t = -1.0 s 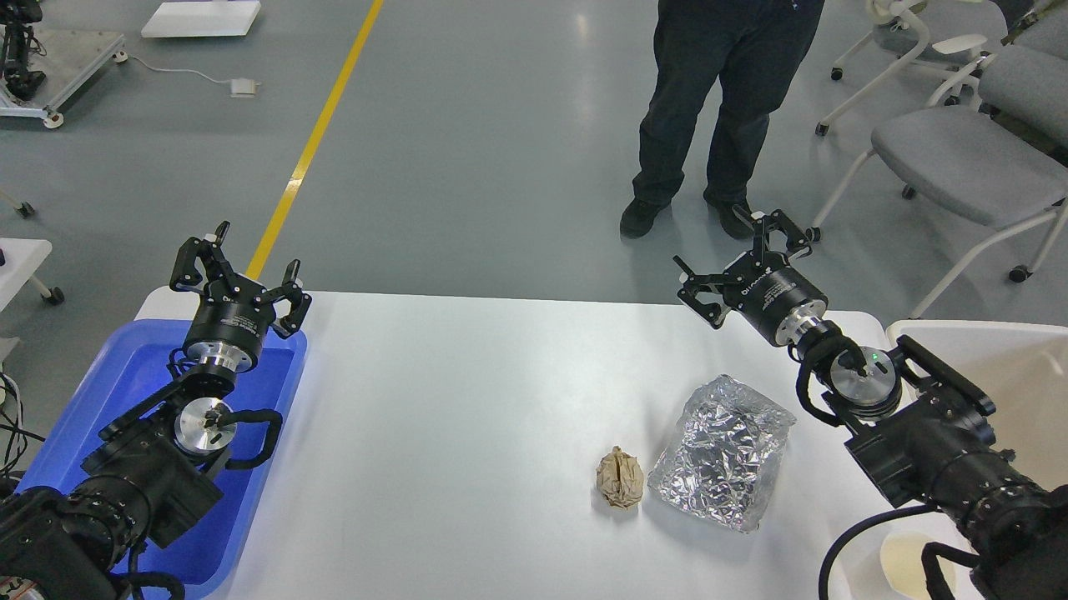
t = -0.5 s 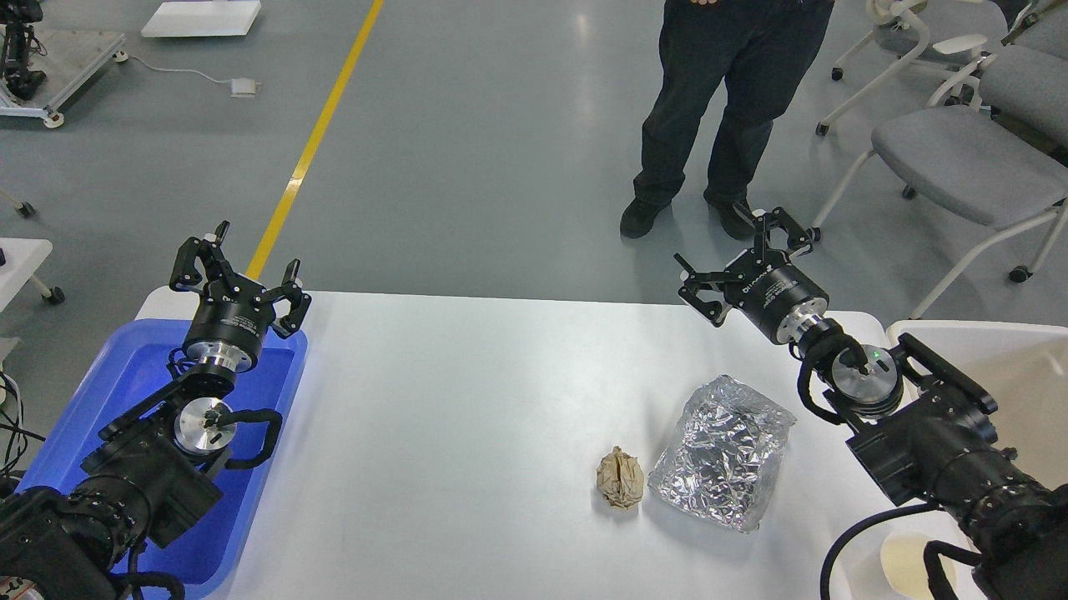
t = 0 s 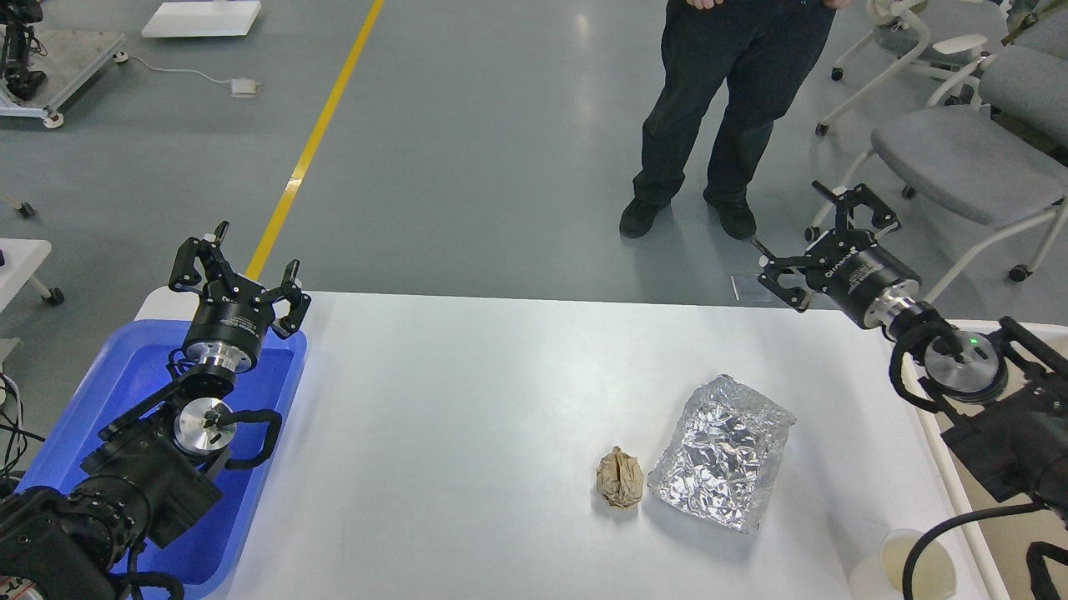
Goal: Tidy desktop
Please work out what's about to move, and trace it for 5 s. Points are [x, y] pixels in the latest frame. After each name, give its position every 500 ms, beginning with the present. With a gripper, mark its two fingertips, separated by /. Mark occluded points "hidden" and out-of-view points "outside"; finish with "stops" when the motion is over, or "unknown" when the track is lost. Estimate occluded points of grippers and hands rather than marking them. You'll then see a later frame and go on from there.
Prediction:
white paper cup: [903, 567] [903, 567] [903, 567] [903, 567] [903, 567] [903, 567] [903, 567] [903, 567] [906, 564] [941, 512] [1004, 395]
robot's right gripper: [813, 189]/[756, 238] [927, 161]/[871, 227] [987, 227]/[962, 302] [938, 374]/[970, 429] [894, 514]/[951, 532] [894, 539]/[952, 549] [888, 538]/[938, 546] [897, 545]/[909, 546] [912, 553]/[912, 553] [941, 505]/[941, 505] [1016, 379]/[1016, 379]

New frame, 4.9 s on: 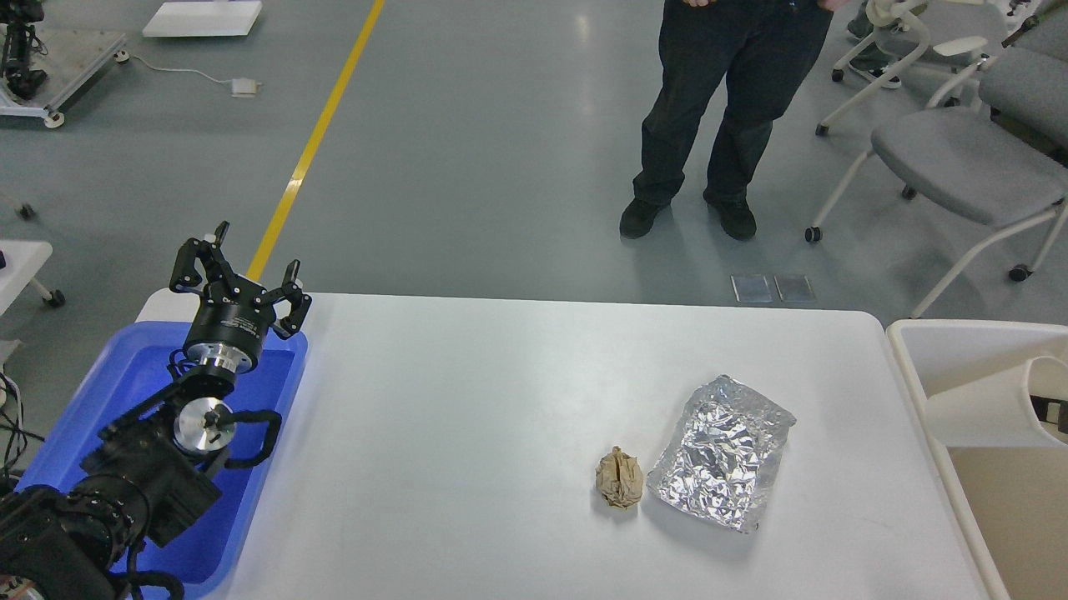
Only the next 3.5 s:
white paper cup: [1003, 405] [1014, 338] [1021, 311] [1010, 385] [1011, 426] hidden hidden hidden
robot's right gripper: [1008, 396]/[1008, 396] [1042, 304]/[1042, 304] [1048, 302]/[1048, 302] [1041, 399]/[1041, 399] [1040, 426]/[1034, 471] [1065, 423]/[1048, 487] [1066, 350]/[1036, 411] [1004, 200]/[937, 250]

